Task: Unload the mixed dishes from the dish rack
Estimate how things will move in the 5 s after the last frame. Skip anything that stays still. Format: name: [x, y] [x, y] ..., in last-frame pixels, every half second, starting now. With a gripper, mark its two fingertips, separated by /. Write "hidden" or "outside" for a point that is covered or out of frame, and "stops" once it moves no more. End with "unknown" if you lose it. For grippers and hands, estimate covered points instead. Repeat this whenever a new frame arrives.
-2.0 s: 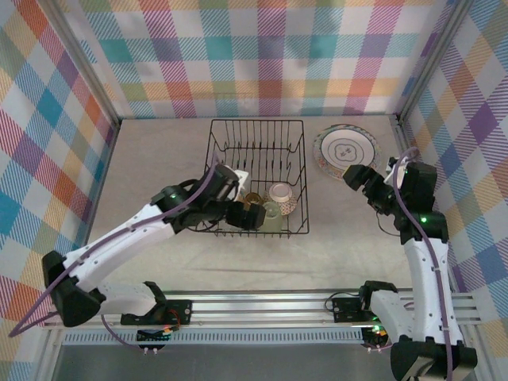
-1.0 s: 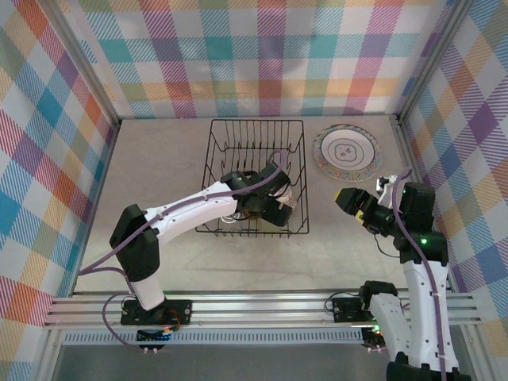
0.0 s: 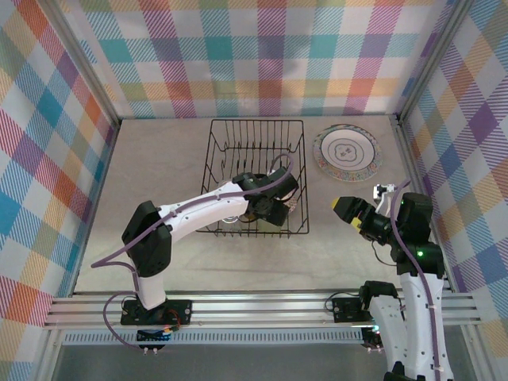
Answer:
pale green translucent cup: [271, 217] [274, 208] [274, 188] [272, 171] [279, 170] [279, 171] [278, 172] [278, 173] [297, 159] hidden hidden
robot's left gripper: [261, 208]/[279, 216] [261, 205]/[278, 212] [256, 178]/[273, 179] [254, 169]/[264, 162] [264, 170]/[269, 160] [265, 172]/[268, 162] [265, 172]/[267, 162] [264, 173]/[265, 160] [247, 164]/[249, 151] [213, 173]/[232, 171] [205, 183]/[228, 184]
robot's right gripper: [333, 203]/[347, 215] [333, 199]/[347, 210] [332, 194]/[343, 203] [319, 188]/[327, 193] [291, 179]/[300, 182] [288, 173]/[293, 175] [289, 172]/[291, 174] [288, 173]/[288, 173] [301, 162]/[301, 162] [338, 157]/[338, 157] [365, 168]/[366, 168]

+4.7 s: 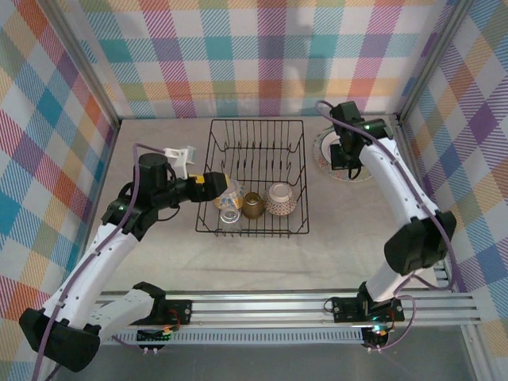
robot's left gripper: [205, 179]/[227, 179] [208, 184]/[229, 186] [211, 186]/[233, 189] [212, 187]/[234, 190] [212, 187]/[234, 190] [212, 187]/[234, 190] [215, 189]/[236, 193] [227, 198]/[252, 206] [240, 194]/[265, 206] stops
robot's right gripper: [349, 162]/[349, 162] [372, 170]/[373, 170] [372, 177]/[373, 177] [372, 175]/[373, 175] [372, 176]/[372, 176] [368, 174]/[378, 177] [371, 154]/[391, 162] [348, 160]/[371, 172] [331, 196]/[344, 201] [330, 211]/[341, 214] [328, 213]/[339, 217]

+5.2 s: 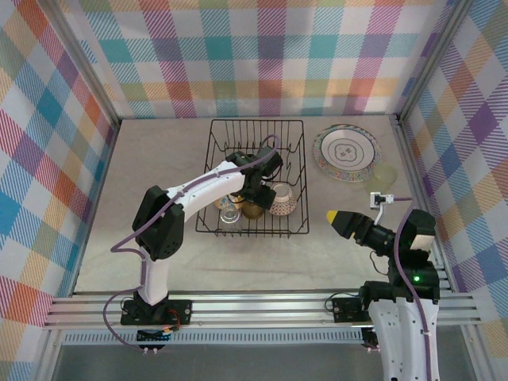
amber textured cup: [252, 206] [252, 206] [252, 204] [253, 201] [264, 189] [275, 190] [277, 188] stops
robot's left gripper: [244, 195]/[265, 203] [243, 198]/[263, 206] [245, 199]/[260, 205] [246, 193]/[261, 198] [253, 181]/[268, 183] [264, 188]/[275, 183] [272, 184]/[277, 175] stops
robot's right gripper: [328, 213]/[339, 217] [328, 213]/[338, 218] [327, 215]/[336, 220] [327, 215]/[335, 219] [326, 215]/[334, 219] [326, 211]/[330, 212] [294, 204]/[301, 205] [284, 193]/[290, 192] [279, 191]/[283, 190] stops

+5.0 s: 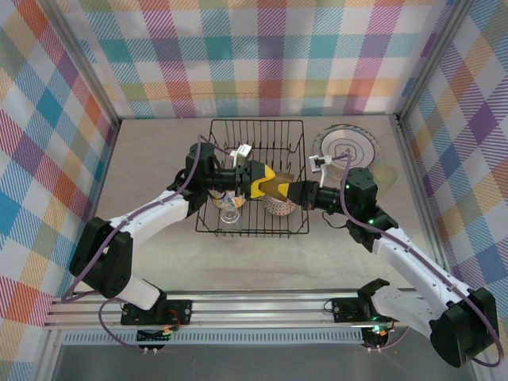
amber textured cup: [276, 186] [286, 181] [324, 168] [352, 173] [355, 180] [357, 189] [358, 191] stops
robot's left gripper: [271, 186]/[274, 176] [266, 180]/[268, 167] [224, 176]/[242, 178] [215, 193]/[239, 199] [217, 195]/[241, 203] [218, 196]/[241, 204] [222, 199]/[244, 208] [224, 200]/[245, 209] [224, 200]/[245, 209] [220, 202]/[243, 210] [214, 210]/[242, 218]
robot's right gripper: [280, 188]/[280, 188] [286, 185]/[286, 185] [319, 170]/[320, 170] [342, 173]/[342, 173] [345, 181]/[345, 181] [346, 190]/[347, 190] [348, 191]/[349, 191] [350, 191]/[353, 191] [348, 189]/[356, 189] [345, 166]/[369, 170] [324, 189]/[347, 193]

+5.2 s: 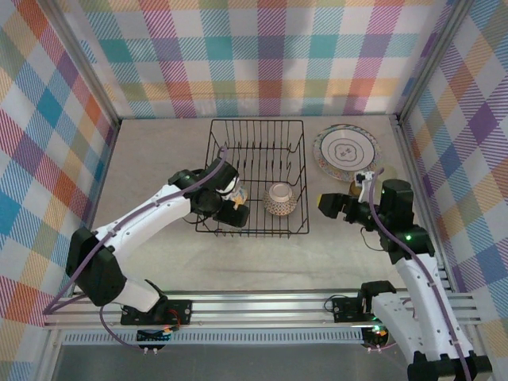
clear glass cup: [230, 218] [230, 218] [230, 218] [230, 218] [233, 216] [246, 204] [256, 197] [258, 196] [259, 190] stops
robot's left gripper: [214, 211]/[241, 220] [217, 211]/[242, 220] [219, 214]/[242, 220] [222, 215]/[240, 220] [227, 210]/[244, 215] [240, 197]/[257, 199] [245, 192]/[258, 186] [249, 194]/[255, 183] [252, 190]/[255, 179] stops
robot's right gripper: [319, 198]/[338, 200] [315, 206]/[330, 206] [315, 208]/[330, 207] [315, 208]/[330, 208] [315, 208]/[330, 207] [315, 207]/[330, 207] [296, 212]/[310, 208] [266, 208]/[278, 200] [258, 201]/[266, 195] [258, 198]/[263, 194] [259, 196]/[261, 195]

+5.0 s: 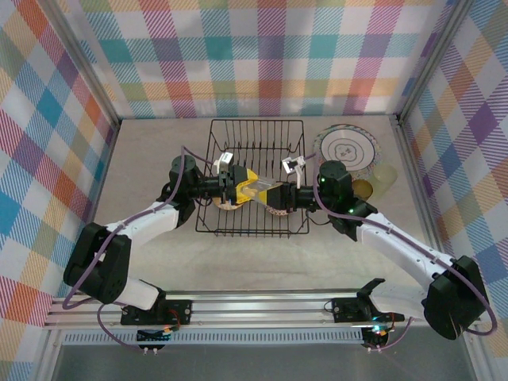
clear glass cup: [260, 190] [265, 186] [270, 183] hidden hidden hidden hidden [379, 211] stops
robot's left gripper: [256, 190]/[257, 178] [256, 191]/[256, 177] [255, 181]/[251, 164] [238, 178]/[244, 171] [219, 191]/[236, 193] [217, 193]/[235, 195] [219, 195]/[236, 198] stops
robot's right gripper: [259, 196]/[261, 195] [259, 195]/[259, 195] [268, 193]/[269, 193] [313, 177]/[313, 177] [356, 193]/[357, 193] [365, 206]/[366, 206] [369, 209]/[369, 209] [368, 206]/[368, 206] [367, 207]/[369, 207] [365, 206]/[371, 207] [368, 194]/[377, 197]

